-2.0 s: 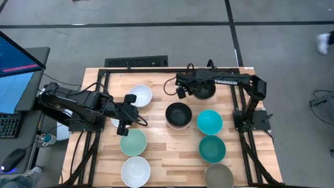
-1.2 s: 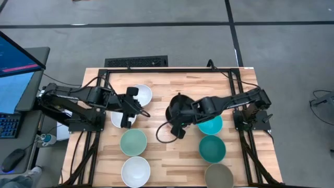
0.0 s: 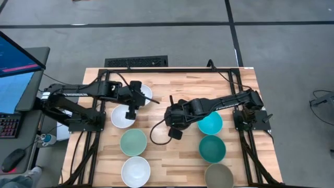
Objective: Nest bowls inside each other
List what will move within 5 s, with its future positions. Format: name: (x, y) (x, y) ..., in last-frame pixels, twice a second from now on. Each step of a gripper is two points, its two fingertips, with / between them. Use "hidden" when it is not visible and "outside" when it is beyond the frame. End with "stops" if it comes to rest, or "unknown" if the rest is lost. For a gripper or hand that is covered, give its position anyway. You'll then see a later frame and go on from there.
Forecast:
white bowl: (140, 96) (140, 96) (140, 96) (140, 96) (146, 98) (159, 106) (172, 113) (176, 112) (179, 112) stops
robot's left gripper: (144, 102)/(144, 104) (143, 104)/(143, 106) (141, 99)/(141, 105) (141, 103)/(141, 109) (142, 105)/(142, 107) (152, 104)/(152, 104) (163, 125)/(163, 125) (169, 126)/(169, 126) (170, 124)/(170, 124) (171, 124)/(171, 124) (174, 119)/(172, 122)
robot's right gripper: (172, 123)/(174, 120) (172, 118)/(174, 114) (170, 101)/(176, 92) (174, 93)/(180, 84) (177, 93)/(183, 85) (193, 78)/(201, 71) (202, 76)/(210, 71) (199, 86)/(208, 81) (199, 90)/(207, 85) stops

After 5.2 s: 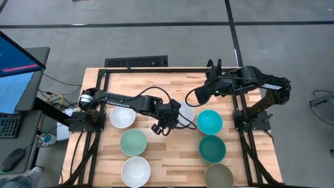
light grey bowl: (123, 116) (123, 116) (123, 116) (123, 116) (123, 116) (123, 116) (123, 116) (123, 116) (123, 116) (129, 112) (155, 112)
robot's left gripper: (175, 118)/(171, 123) (172, 120)/(170, 123) (164, 117)/(163, 119) (142, 104)/(142, 106) (120, 106)/(123, 112) (116, 103)/(118, 109) (121, 101)/(121, 106) (121, 101)/(121, 107) (123, 105)/(124, 109) (124, 103)/(124, 103) (156, 95)/(156, 95)
robot's right gripper: (199, 90)/(207, 85) (199, 90)/(208, 85) (199, 91)/(207, 86) (200, 99)/(208, 94) (199, 98)/(208, 93) (199, 96)/(208, 92) (199, 97)/(208, 93) (199, 98)/(208, 93) (199, 99)/(208, 94) (199, 97)/(208, 92) (204, 101)/(212, 96)

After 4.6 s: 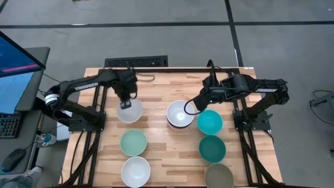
light grey bowl: (130, 111) (161, 113) (179, 116) (178, 114) stops
robot's left gripper: (129, 100)/(129, 100) (162, 100)/(162, 100) (178, 106)/(178, 106) (177, 98)/(177, 98) (178, 103)/(178, 103) (180, 101)/(180, 107) (176, 95)/(176, 99) (176, 107)/(175, 111) (174, 111)/(173, 115) (173, 110)/(173, 114) (173, 108)/(173, 112)
robot's right gripper: (199, 97)/(208, 92) (207, 101)/(215, 97) (223, 88)/(228, 88) (218, 91)/(224, 91) (216, 92)/(222, 92) (216, 92)/(221, 92) (216, 92)/(221, 92) (221, 107)/(228, 106) (215, 118)/(222, 117) (216, 121)/(223, 121) (221, 122)/(221, 122)

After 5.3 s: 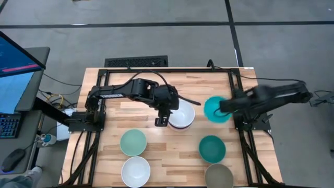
turquoise bowl: (218, 109) (194, 99) (180, 115) stops
light green bowl: (133, 142) (133, 142) (133, 142) (133, 142) (133, 142) (133, 142) (133, 142) (134, 142) (145, 128) (176, 116) (178, 113)
robot's left gripper: (172, 109)/(172, 113) (161, 108)/(160, 112) (141, 110)/(141, 113) (139, 114)/(139, 118) (139, 112)/(139, 116) (138, 121)/(138, 124) (129, 126)/(130, 131) (130, 131)/(130, 137) (146, 116)/(146, 116) (175, 102)/(175, 102) (177, 103)/(177, 103)
robot's right gripper: (229, 110)/(229, 110) (205, 99)/(206, 99) (191, 112)/(192, 112) (193, 111)/(194, 111) (188, 109)/(191, 108) (193, 95)/(201, 94) (201, 84)/(210, 83) (204, 85)/(213, 83) (210, 86)/(220, 84) (219, 89)/(228, 88) (216, 99)/(225, 98)

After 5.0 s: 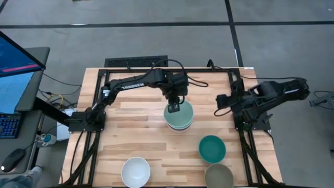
dark teal bowl: (212, 149) (212, 149) (212, 149) (211, 149) (208, 141) (203, 129) (199, 116) (181, 116) (180, 115) (180, 113) (180, 112)
robot's left gripper: (177, 103)/(177, 103) (177, 96)/(176, 102) (158, 108)/(158, 115) (146, 115)/(146, 122) (136, 119)/(137, 125) (134, 115)/(135, 122) (133, 126)/(134, 132) (134, 135)/(135, 141) stops
robot's right gripper: (216, 99)/(225, 98) (213, 111)/(222, 110) (218, 137)/(228, 133) (214, 152)/(225, 150) (216, 149)/(223, 148) (217, 142)/(218, 142) (211, 116)/(212, 116) (192, 113)/(193, 112) (192, 110)/(194, 109) (192, 110)/(195, 110) (189, 102)/(198, 100)

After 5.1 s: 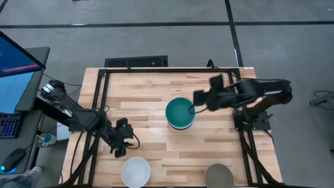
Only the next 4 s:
white bowl: (136, 172) (137, 174) (138, 177) (138, 177) (146, 157) (164, 116) (174, 112) (180, 112) (180, 112)
robot's left gripper: (134, 138)/(133, 144) (130, 151)/(130, 157) (136, 160)/(137, 166) (136, 161)/(137, 166) (140, 152)/(140, 152) (161, 102)/(161, 102) (176, 98)/(176, 98) (176, 100)/(176, 100) (178, 99)/(179, 105)
robot's right gripper: (194, 95)/(203, 94) (207, 85)/(214, 85) (208, 92)/(216, 90) (209, 98)/(217, 95) (211, 126)/(219, 122) (222, 146)/(231, 143) (224, 156)/(234, 153) (230, 164)/(240, 160) (225, 173)/(234, 169)

